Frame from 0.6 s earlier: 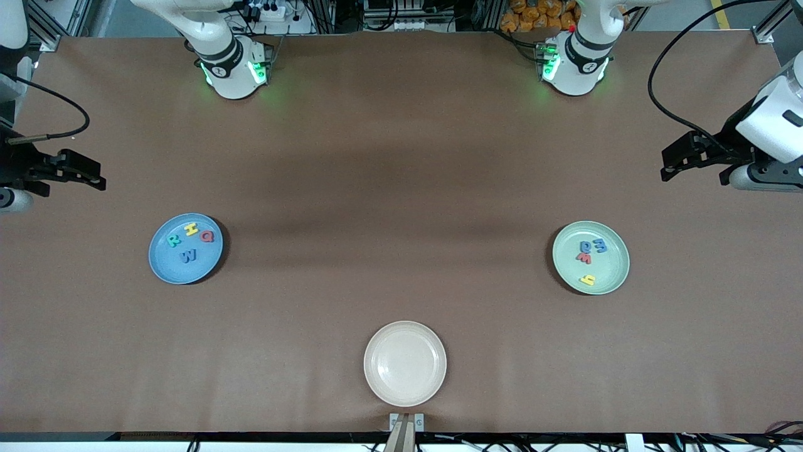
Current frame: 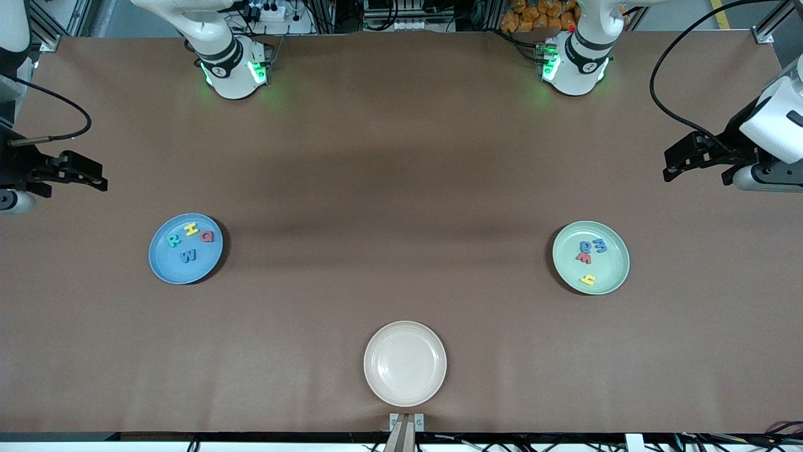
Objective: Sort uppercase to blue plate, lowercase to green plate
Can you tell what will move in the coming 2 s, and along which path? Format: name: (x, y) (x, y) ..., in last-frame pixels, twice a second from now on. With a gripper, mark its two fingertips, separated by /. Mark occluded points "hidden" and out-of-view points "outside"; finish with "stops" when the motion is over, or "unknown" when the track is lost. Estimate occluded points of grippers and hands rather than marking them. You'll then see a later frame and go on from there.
robot's left gripper: (667, 179)/(720, 181) (671, 179)/(725, 181) (675, 180)/(728, 181) (682, 181)/(737, 181) (688, 180)/(744, 180)

